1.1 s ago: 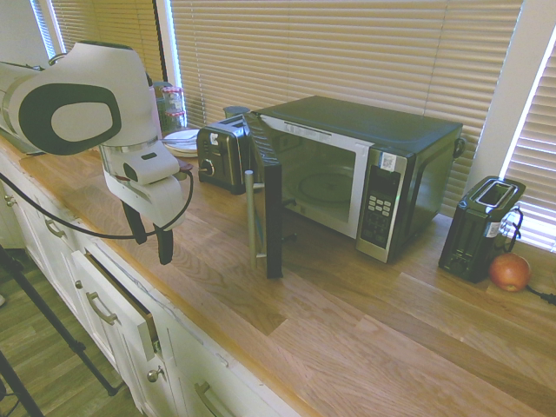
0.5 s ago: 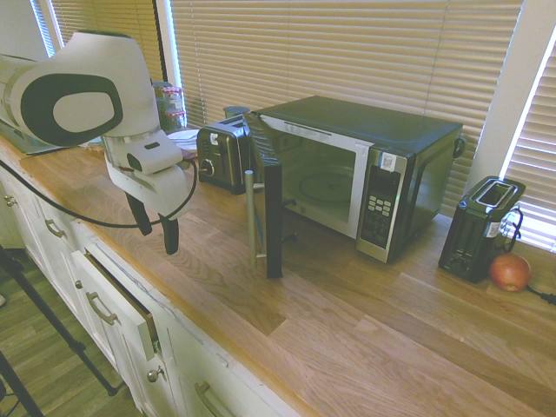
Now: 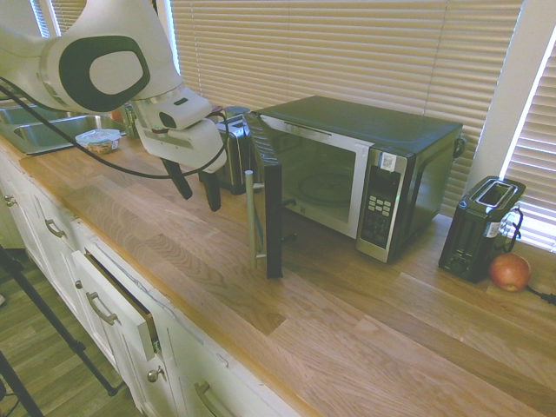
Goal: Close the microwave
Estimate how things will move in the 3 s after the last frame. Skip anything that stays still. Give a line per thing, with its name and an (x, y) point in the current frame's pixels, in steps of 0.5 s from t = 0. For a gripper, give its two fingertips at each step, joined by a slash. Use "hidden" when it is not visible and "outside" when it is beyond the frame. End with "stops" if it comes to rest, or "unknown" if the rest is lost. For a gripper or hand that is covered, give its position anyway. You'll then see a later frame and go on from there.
microwave door: (264, 194) (267, 193) (278, 191) (291, 184) (302, 178) stops
gripper: (222, 199)/(198, 189) (245, 171)/(219, 164) (275, 165)/(249, 157) (306, 157)/(281, 148) (330, 163)/(306, 155) (287, 170)/(263, 158) (232, 205)/(208, 190)

